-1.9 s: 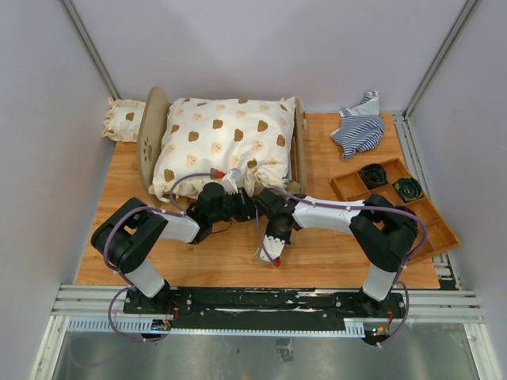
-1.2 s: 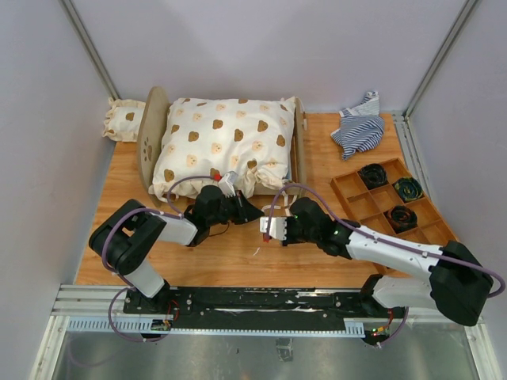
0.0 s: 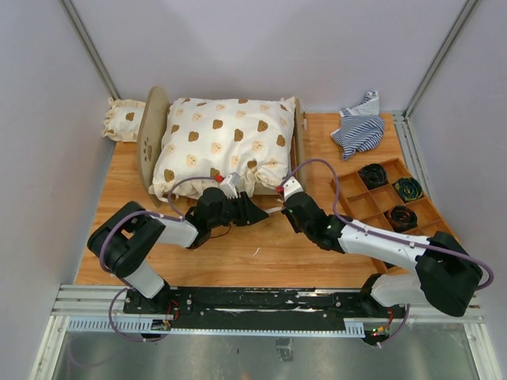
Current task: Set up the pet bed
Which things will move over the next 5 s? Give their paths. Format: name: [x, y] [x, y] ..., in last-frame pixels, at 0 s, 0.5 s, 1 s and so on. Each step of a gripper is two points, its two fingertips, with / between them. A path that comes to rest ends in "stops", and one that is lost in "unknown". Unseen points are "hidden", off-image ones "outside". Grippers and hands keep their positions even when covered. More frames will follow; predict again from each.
robot's left gripper: [263, 215]/[268, 215] [269, 206]/[273, 206] [265, 211]/[269, 211] [280, 204]/[284, 204] [289, 197]/[293, 198] [289, 199]/[289, 199] [283, 205]/[283, 205] [282, 205]/[282, 205] [269, 208]/[273, 209] [266, 208]/[274, 209] [273, 206]/[281, 207]
robot's right gripper: [295, 214]/[295, 214] [297, 220]/[297, 220] [299, 216]/[299, 216] [298, 217]/[299, 216] [298, 216]/[299, 216] [300, 215]/[300, 215] [300, 207]/[301, 206] [301, 206]/[301, 205] [294, 205]/[294, 205] [292, 203]/[292, 202] [301, 202]/[301, 202]

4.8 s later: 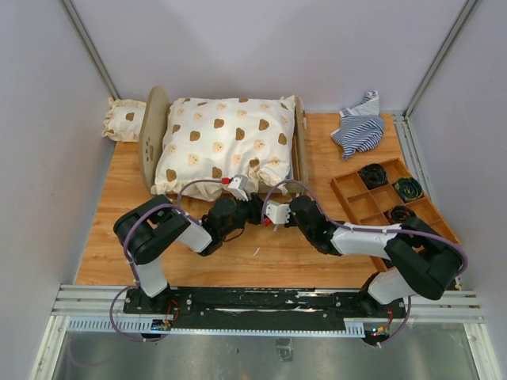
robot's left gripper: [271, 205]/[280, 207] [275, 207]/[282, 209] [268, 205]/[275, 207] [265, 202]/[274, 209] [270, 199]/[276, 206] [267, 198]/[273, 206] [267, 203]/[268, 203] stops
robot's right gripper: [299, 201]/[299, 201] [294, 203]/[294, 203] [284, 200]/[284, 199] [284, 199]/[284, 199] [284, 199]/[284, 199] [283, 200]/[283, 199] [282, 208]/[285, 200] [277, 216]/[287, 213] [272, 211]/[278, 211] [271, 209]/[273, 209] [268, 207]/[277, 207]

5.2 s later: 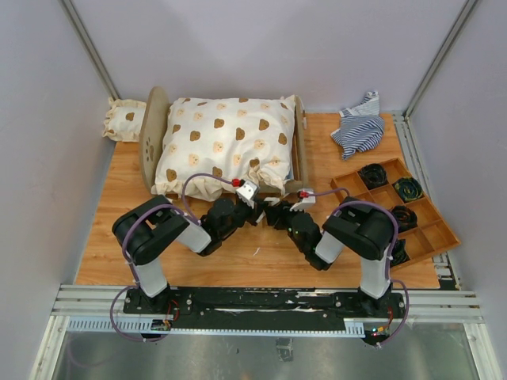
robot's left gripper: [268, 202]/[268, 202] [263, 200]/[263, 200] [241, 195]/[241, 195] [229, 211]/[229, 211] [232, 210]/[232, 210] [218, 202]/[234, 200] [162, 168]/[183, 162] [194, 194]/[212, 191] [228, 196]/[245, 195] [236, 188]/[236, 188] [221, 192]/[221, 192]
robot's right gripper: [265, 206]/[273, 207] [274, 204]/[275, 204] [315, 194]/[316, 194] [316, 190]/[316, 190] [318, 186]/[318, 186] [309, 180]/[319, 179] [266, 183]/[278, 177] [274, 185]/[274, 185] [284, 182]/[284, 181] [290, 183]/[290, 183] [300, 178]/[301, 178]

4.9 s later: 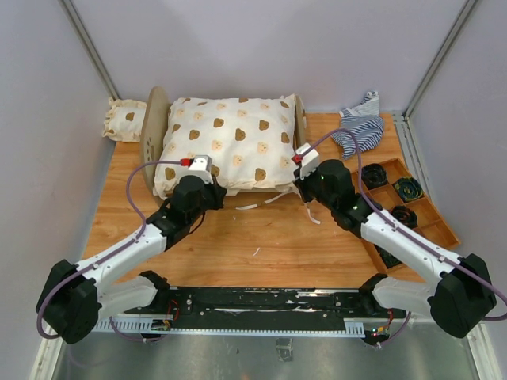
large bear-print cushion: [229, 145] [229, 145] [229, 145] [229, 143] [229, 143] [230, 146] [231, 146] [231, 146] [234, 150] [237, 153] [238, 153]
wooden pet bed frame: [225, 147] [225, 147] [225, 147] [226, 146] [226, 146] [226, 146] [226, 146] [226, 146] [230, 150] [234, 154] [234, 154]
robot's left gripper: [225, 189]/[225, 189] [220, 185]/[232, 186] [221, 201]/[237, 202] [229, 194]/[238, 194] [230, 180]/[230, 180] [229, 193]/[232, 194] [161, 161]/[187, 156] [139, 156]/[161, 151] [153, 161]/[154, 161] [144, 172]/[167, 165] [136, 165]/[158, 157]
robot's right gripper: [295, 181]/[295, 180] [288, 185]/[291, 182] [273, 207]/[277, 195] [276, 187]/[276, 186] [293, 178]/[294, 178] [303, 195]/[303, 195] [303, 188]/[316, 181] [295, 190]/[305, 187] [295, 192]/[303, 188] [226, 213]/[233, 195] [193, 202]/[193, 185]

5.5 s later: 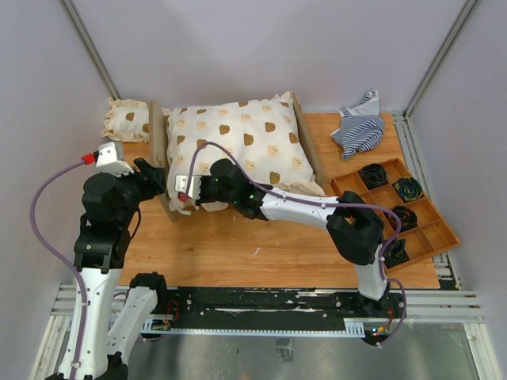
robot's left gripper: [147, 172]/[165, 167] [167, 181]/[181, 180] [191, 185]/[205, 187] [184, 181]/[185, 181] [172, 187]/[182, 185] [170, 170]/[187, 168] [177, 186]/[179, 186] [165, 186]/[181, 183] [173, 165]/[193, 164] [179, 156]/[179, 155] [179, 152]/[180, 152]
robot's right gripper: [191, 184]/[191, 184] [200, 144]/[200, 144] [199, 146]/[199, 146] [199, 148]/[199, 148] [198, 149]/[199, 149] [198, 150]/[198, 149] [198, 150]/[198, 150] [198, 150]/[198, 150] [198, 151]/[199, 151] [207, 157]/[210, 152] [191, 193]/[193, 184]

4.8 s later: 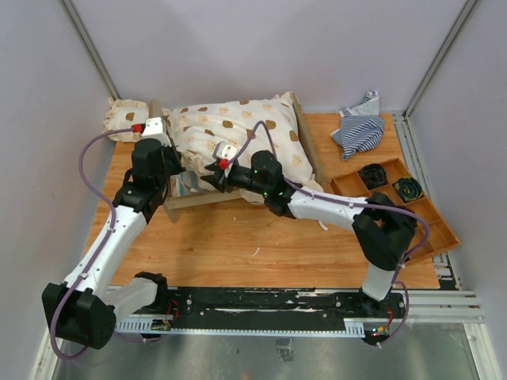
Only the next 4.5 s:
large bear-print cushion: [241, 148] [241, 146] [241, 146] [241, 147] [239, 147] [236, 147] [234, 146] stops
wooden pet bed frame: [234, 154] [234, 154] [234, 154] [234, 154] [232, 153] [229, 151] [227, 150] stops
robot's left gripper: [178, 153]/[178, 153] [178, 154]/[178, 154] [177, 156]/[177, 156] [176, 160]/[176, 160] [173, 162]/[174, 162] [166, 157]/[166, 156] [162, 159]/[170, 155] [144, 191]/[156, 179] [144, 202]/[156, 189] [143, 206]/[152, 192]
robot's right gripper: [200, 177]/[204, 169] [181, 193]/[184, 181] [184, 191]/[184, 190] [189, 209]/[190, 208] [186, 228]/[190, 213] [188, 212]/[186, 198] [184, 198]/[184, 198] [185, 200]/[185, 200] [194, 221]/[197, 213] [186, 210]/[187, 207]

